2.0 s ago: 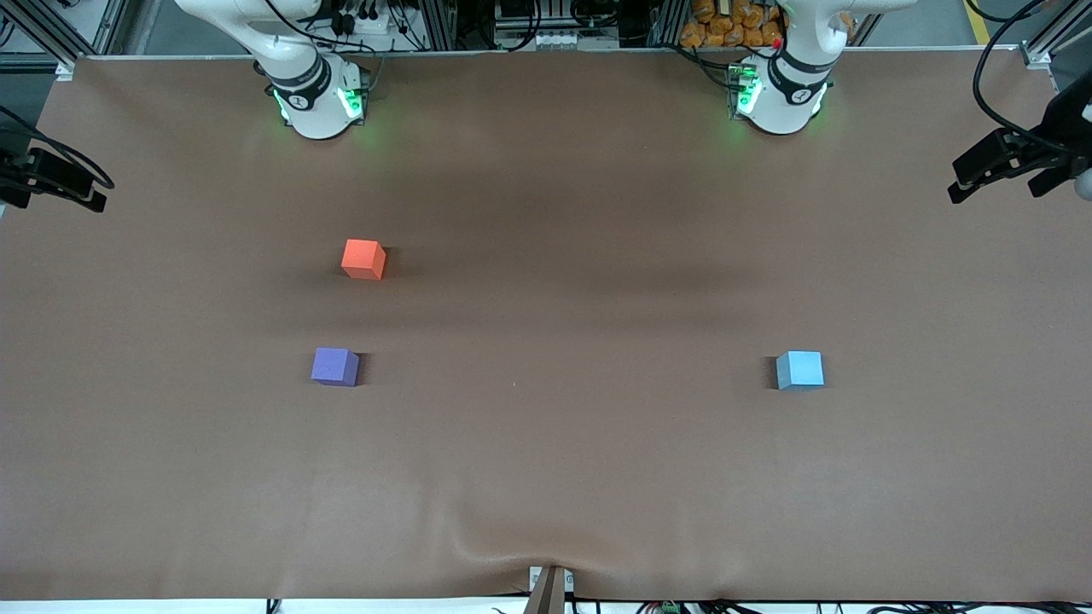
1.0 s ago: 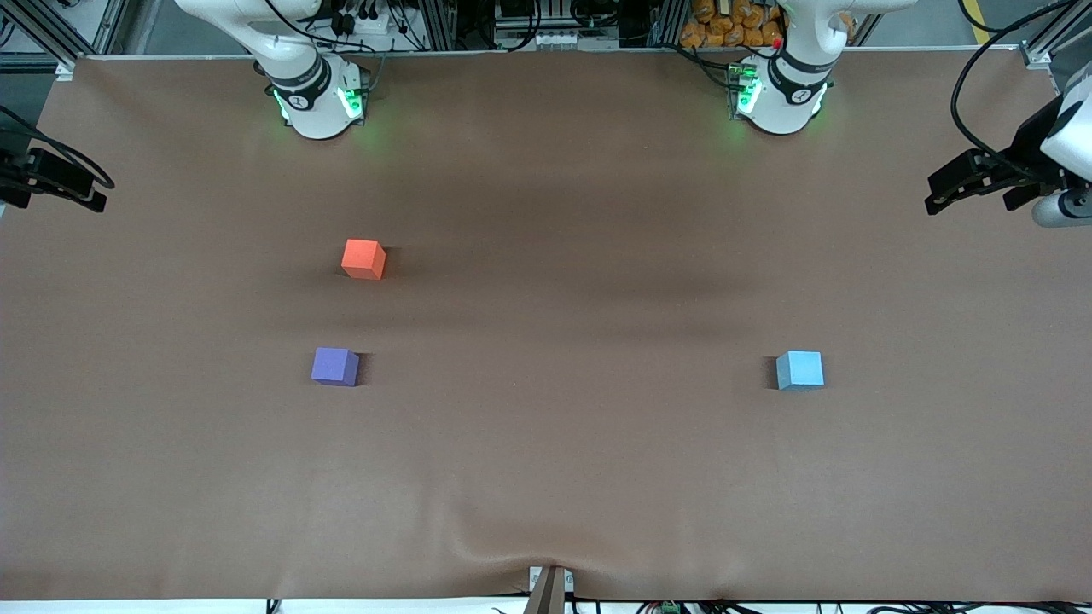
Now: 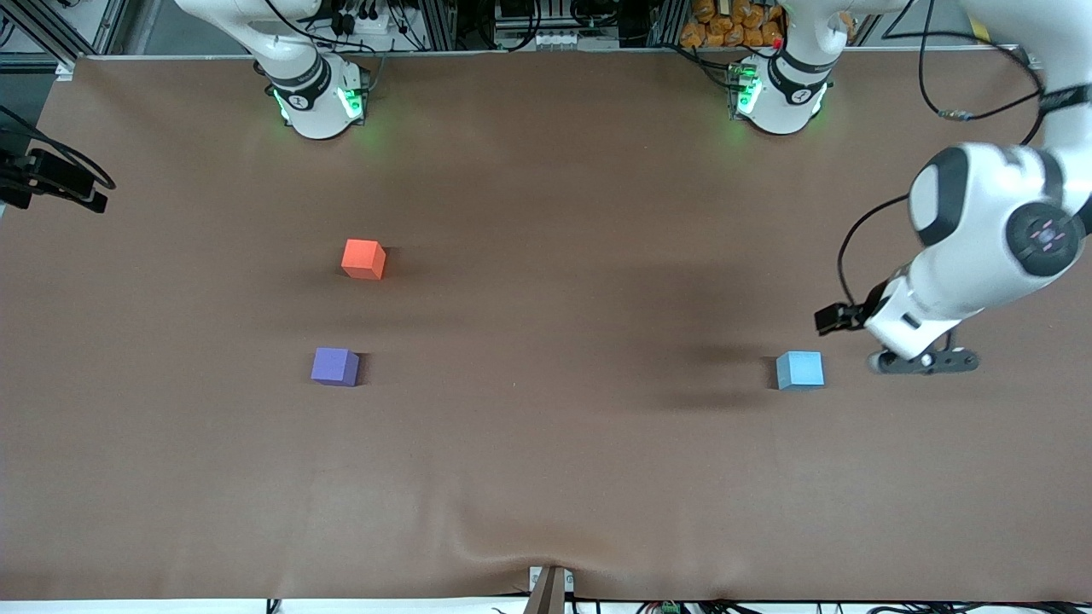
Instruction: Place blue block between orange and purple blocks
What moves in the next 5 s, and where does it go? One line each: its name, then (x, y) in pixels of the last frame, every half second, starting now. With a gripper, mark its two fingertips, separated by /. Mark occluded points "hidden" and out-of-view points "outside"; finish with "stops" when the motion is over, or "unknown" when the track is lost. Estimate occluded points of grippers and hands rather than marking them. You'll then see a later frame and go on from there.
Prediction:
blue block: (800, 370) (800, 370) (800, 370) (798, 371) (787, 375) hidden hidden hidden (517, 310) stops
robot's left gripper: (823, 329)/(878, 328) (790, 359)/(839, 359) (780, 367)/(827, 367) (781, 367)/(828, 368) (784, 370)/(812, 371) (702, 369)/(728, 374) (571, 328)/(595, 337) (512, 297)/(533, 308) (509, 287)/(551, 307) (659, 319)/(721, 326) (835, 319)/(903, 316)
robot's right gripper: (31, 202)/(102, 206) (31, 202)/(102, 206) (32, 203)/(103, 206) (35, 204)/(106, 208) (36, 205)/(106, 208) (38, 206)/(108, 210) (110, 272)/(178, 269) (234, 329)/(292, 320) (301, 366)/(350, 359) (390, 352)/(436, 343) (459, 316)/(504, 325)

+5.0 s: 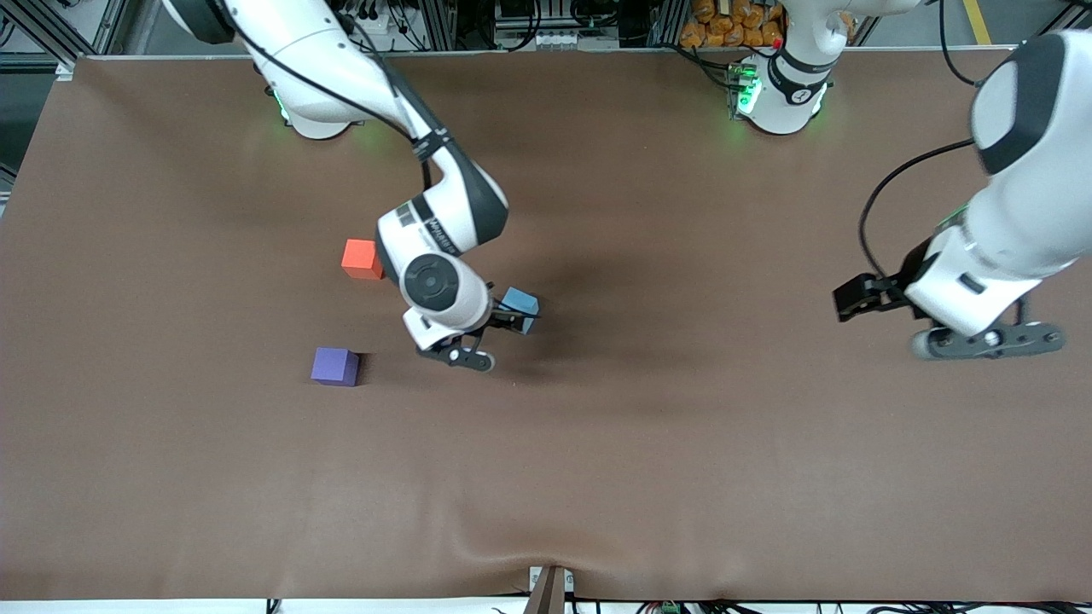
blue block: (517, 310) (517, 314) (506, 315) (451, 339) (375, 338) (357, 329) (354, 320) (352, 314) stops
robot's left gripper: (838, 317)/(907, 314) (880, 270)/(950, 264) (894, 268)/(964, 261) (899, 269)/(968, 261) (915, 271)/(984, 262) (914, 271)/(984, 262) (914, 271)/(984, 263) (902, 275)/(971, 268) (903, 266)/(972, 259) stops
robot's right gripper: (461, 314)/(506, 324) (496, 294)/(536, 312) (498, 302)/(523, 313) (450, 328)/(473, 335) (345, 332)/(371, 334) (343, 324)/(367, 325) (340, 313)/(364, 314) (336, 308)/(360, 309) (322, 304)/(365, 306) (256, 301)/(304, 305) (154, 268)/(206, 270)

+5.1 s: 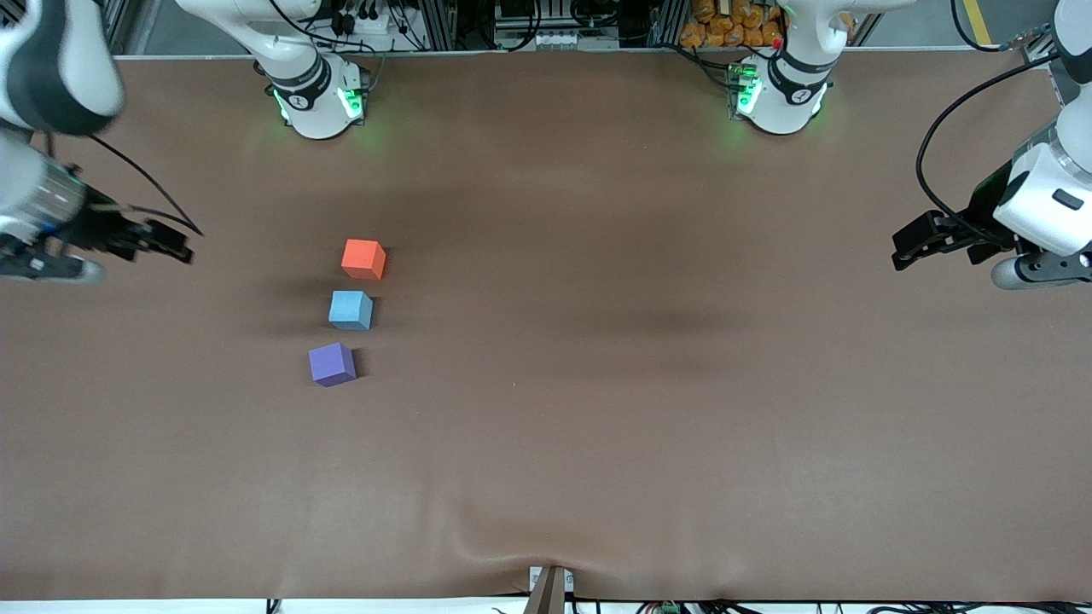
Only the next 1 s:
robot's left gripper: (898, 265)/(967, 259) (909, 243)/(981, 237) (911, 210)/(983, 205)
robot's right gripper: (136, 256)/(188, 259) (71, 203)/(133, 204) (57, 194)/(124, 193)

